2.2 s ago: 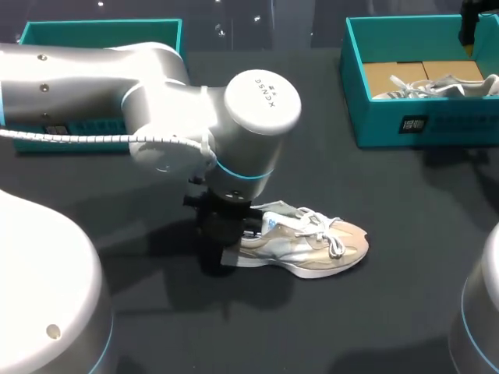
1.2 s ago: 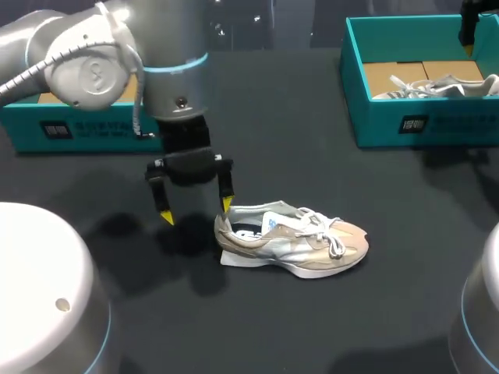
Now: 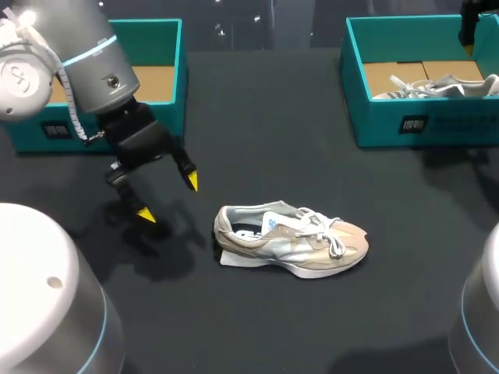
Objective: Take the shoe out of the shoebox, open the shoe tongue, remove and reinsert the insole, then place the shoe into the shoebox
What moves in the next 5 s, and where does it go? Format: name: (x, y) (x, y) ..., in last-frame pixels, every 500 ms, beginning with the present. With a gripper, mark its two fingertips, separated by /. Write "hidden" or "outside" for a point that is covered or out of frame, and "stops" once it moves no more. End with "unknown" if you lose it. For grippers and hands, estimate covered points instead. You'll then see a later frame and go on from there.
robot's left gripper: (191, 192)/(154, 221) (165, 191)/(139, 225) (160, 201)/(143, 235) (159, 210)/(147, 245) (160, 216)/(151, 250) (173, 218)/(165, 253) (191, 215)/(185, 250) (208, 215)/(204, 249) (221, 218)/(216, 253) (228, 220)/(223, 254) (234, 221)/(231, 255)

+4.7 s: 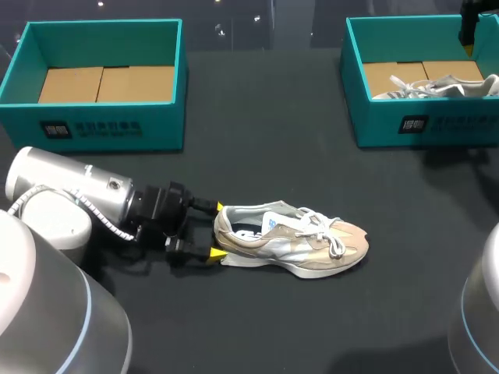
robot's left gripper: (230, 220)/(226, 255) (238, 222)/(234, 257) (244, 224)/(240, 258) (248, 225)/(244, 258) stops
robot's right gripper: (469, 54)/outside (469, 54)/outside (469, 54)/outside (469, 54)/outside (469, 54)/outside (469, 54)/outside (469, 54)/outside (469, 54)/outside (453, 55)/(497, 48) (399, 84)/(448, 81) (331, 127)/(381, 124)

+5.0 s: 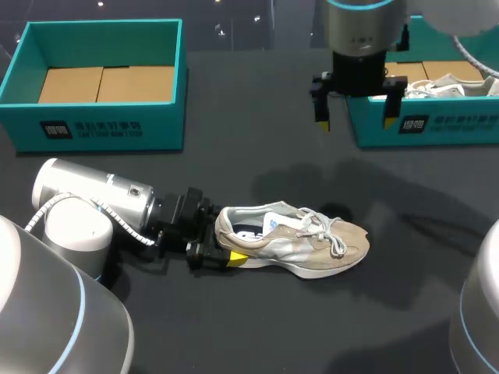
robot's right gripper: (331, 127)/(381, 124) (285, 148)/(334, 145) (254, 175)/(302, 171) (242, 208)/(289, 199) (244, 223)/(288, 211) (254, 227)/(295, 213) (261, 229)/(300, 214) (272, 229)/(297, 219) (280, 221)/(302, 214) (283, 222)/(301, 217) (298, 217)/(300, 217)

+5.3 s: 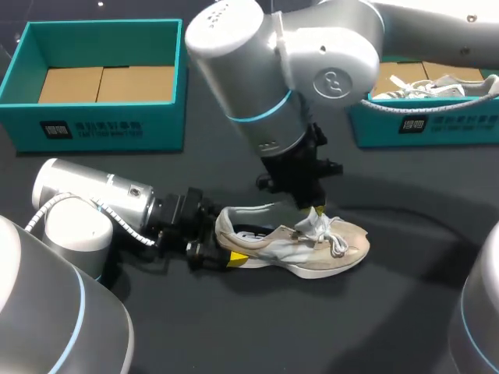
robot's right gripper: (315, 214)/(316, 214) (347, 220)/(348, 220) (356, 224)/(365, 222) (359, 225)/(378, 223) (362, 205)/(382, 201) (346, 176)/(359, 169) (320, 159)/(320, 158) (321, 153)/(321, 153) (299, 157)/(299, 157) (278, 169)/(278, 169) (276, 175)/(276, 175)

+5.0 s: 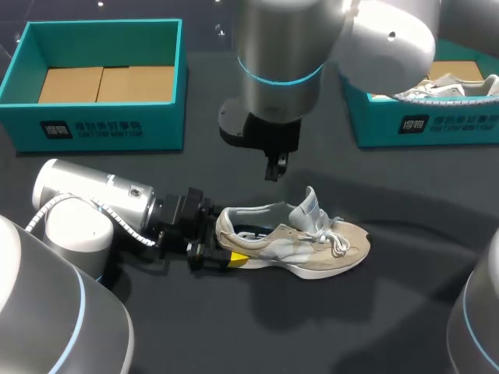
robot's right gripper: (276, 175)/(276, 175) (253, 199)/(253, 199) (252, 207)/(252, 207) (250, 212)/(250, 212) (251, 221)/(251, 221) (254, 225)/(254, 225) (263, 232)/(263, 232) (277, 231)/(277, 231) (284, 235)/(285, 232) (286, 245)/(288, 236) (286, 248)/(288, 239)

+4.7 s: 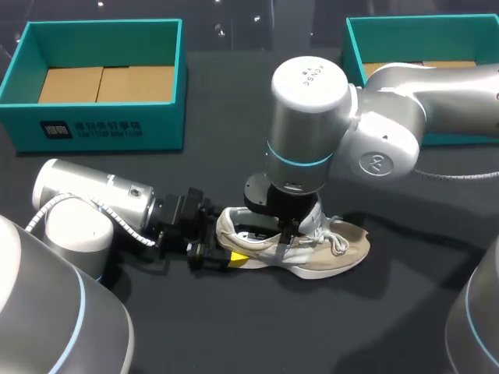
robot's right gripper: (286, 249)/(288, 236) (288, 243)/(288, 241) (283, 243)/(283, 243) (285, 240)/(285, 240) (291, 237)/(291, 237) (282, 235)/(283, 227) (277, 242)/(280, 228) (277, 249)/(280, 234) (277, 253)/(280, 242) (280, 246)/(280, 245) (286, 241)/(286, 239)

